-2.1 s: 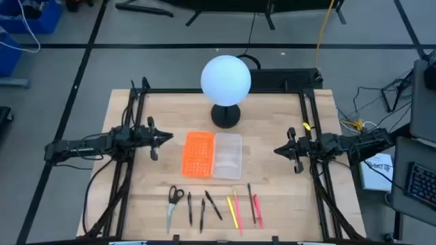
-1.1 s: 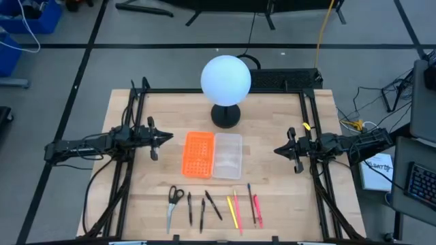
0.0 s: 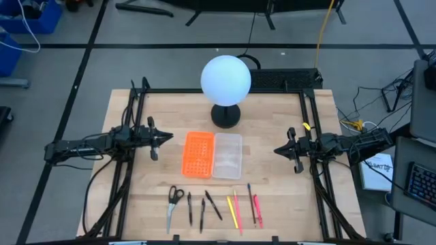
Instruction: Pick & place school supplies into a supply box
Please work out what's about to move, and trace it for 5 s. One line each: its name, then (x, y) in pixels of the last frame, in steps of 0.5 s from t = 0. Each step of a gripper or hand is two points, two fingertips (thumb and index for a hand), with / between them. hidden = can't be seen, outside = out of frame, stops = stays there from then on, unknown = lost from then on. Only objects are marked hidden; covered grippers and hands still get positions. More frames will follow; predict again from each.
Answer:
robot's left gripper: (173, 134)/(174, 136) (173, 134)/(174, 136) (173, 134)/(174, 136) (173, 134)/(174, 136) (173, 134)/(174, 136) (173, 134)/(174, 136) (173, 134)/(174, 136) (173, 134)/(174, 136) (173, 134)/(174, 136) (173, 134)/(174, 136) (170, 123)/(170, 125)

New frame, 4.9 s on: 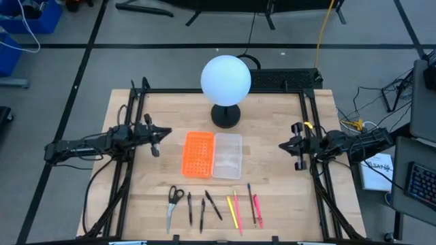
black-handled scissors: (174, 205) (174, 205) (174, 205) (174, 205) (174, 205) (174, 205) (174, 204) (174, 203) (174, 202) (191, 187) (218, 160)
robot's left gripper: (172, 128)/(172, 130) (168, 121)/(169, 122) (181, 142)/(182, 143) (173, 164)/(174, 165) (171, 186)/(173, 187) (168, 191)/(177, 193) (171, 192)/(179, 194) (176, 192)/(181, 194) (179, 185)/(181, 186) (195, 175)/(197, 176) (227, 143)/(230, 143)
robot's right gripper: (277, 147)/(277, 147) (270, 149)/(270, 149) (271, 140)/(271, 140) stops

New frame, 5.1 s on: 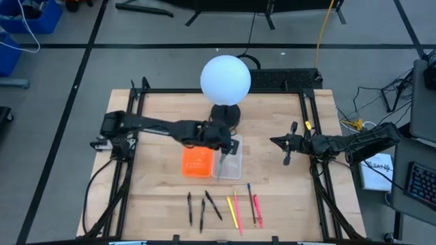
robot's left gripper: (229, 141)/(231, 142) (233, 139)/(235, 140) (231, 142)/(233, 143) (230, 142)/(232, 142) (227, 140)/(229, 141) (226, 142)/(229, 143) (232, 141)/(237, 144) (197, 136)/(200, 138) (190, 150)/(190, 150) (173, 122)/(173, 122) (182, 141)/(182, 141)

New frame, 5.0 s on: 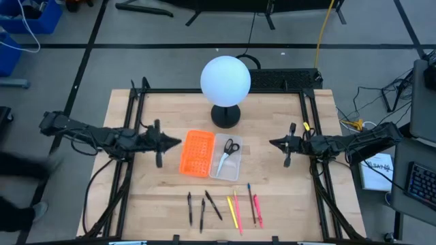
pink pen: (258, 211) (258, 211) (258, 211) (258, 211) (258, 211) (258, 211) (258, 211) (258, 211) (258, 211) (258, 208) (254, 200)
human hand: outside (60, 108)/(61, 114) (132, 76)/(130, 84) (195, 41)/(191, 47) (256, 14)/(252, 21) (316, 11)/(312, 17) (372, 4)/(369, 9) (414, 1)/(408, 6) outside outside outside
robot's left gripper: (182, 141)/(182, 141) (180, 147)/(180, 147) (176, 143)/(176, 143) (175, 122)/(175, 123) (175, 122)/(175, 124) (175, 123)/(175, 124) (175, 122)/(175, 124) (175, 123)/(175, 124) (175, 123)/(176, 125) stops
robot's right gripper: (270, 141)/(270, 141) (272, 141)/(272, 141) (272, 141)/(272, 141) (263, 148)/(263, 148) (244, 197)/(244, 197) (247, 216)/(247, 216) (254, 209)/(258, 208) (258, 209)/(263, 208) (272, 206)/(276, 204) (271, 202)/(271, 201) (264, 197)/(265, 196)

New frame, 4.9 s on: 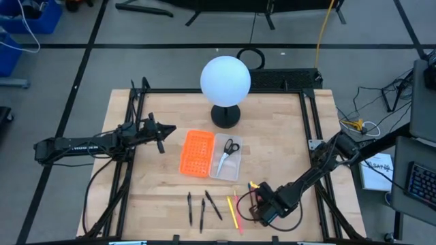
pink pen: (257, 203) (244, 186) (231, 168) (224, 158) (223, 152) (223, 152) (221, 154) stops
robot's right gripper: (265, 197)/(265, 197) (263, 193)/(263, 192) (237, 176)/(237, 175) (219, 153)/(220, 152) (221, 154)/(221, 154) (221, 155)/(223, 155) (216, 157)/(218, 156) (219, 159)/(220, 157) (245, 149)/(245, 148) (259, 138)/(259, 138) (262, 146)/(262, 146)

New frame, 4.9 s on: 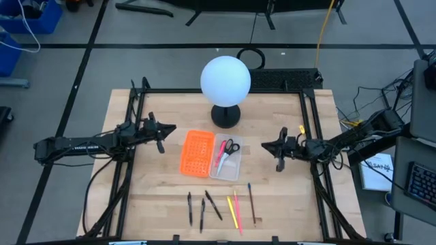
robot's left gripper: (176, 125)/(177, 127) (176, 127)/(177, 128) (177, 136)/(178, 137) (178, 146)/(178, 146) (189, 172)/(189, 172) (191, 189)/(191, 189) (193, 221)/(193, 221) (194, 210)/(197, 211) (184, 212)/(194, 215) (185, 208)/(196, 212) (187, 207)/(191, 209)
robot's right gripper: (261, 144)/(261, 144) (270, 141)/(270, 141) (270, 143)/(270, 143) (269, 146)/(269, 146) (273, 161)/(273, 161) (277, 159)/(277, 159) stops

